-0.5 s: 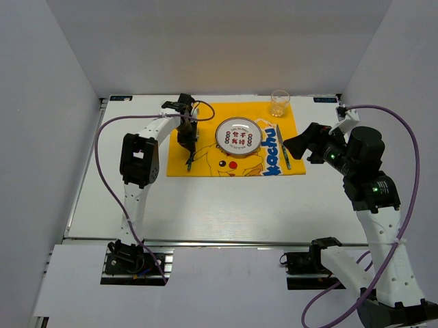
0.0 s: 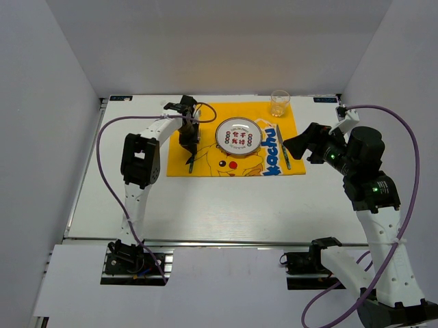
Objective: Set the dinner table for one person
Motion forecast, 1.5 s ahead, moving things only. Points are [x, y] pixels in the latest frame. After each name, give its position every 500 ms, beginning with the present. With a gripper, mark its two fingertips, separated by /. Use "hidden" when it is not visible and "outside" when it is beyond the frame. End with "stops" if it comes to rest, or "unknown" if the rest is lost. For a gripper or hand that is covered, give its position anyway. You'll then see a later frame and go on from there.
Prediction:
robot's left gripper: [195, 152]/[196, 152] [183, 150]/[202, 149] [132, 142]/[156, 132] [104, 174]/[129, 160]
robot's right gripper: [285, 141]/[304, 142] [286, 143]/[306, 145] [308, 155]/[333, 159] [328, 167]/[357, 172]

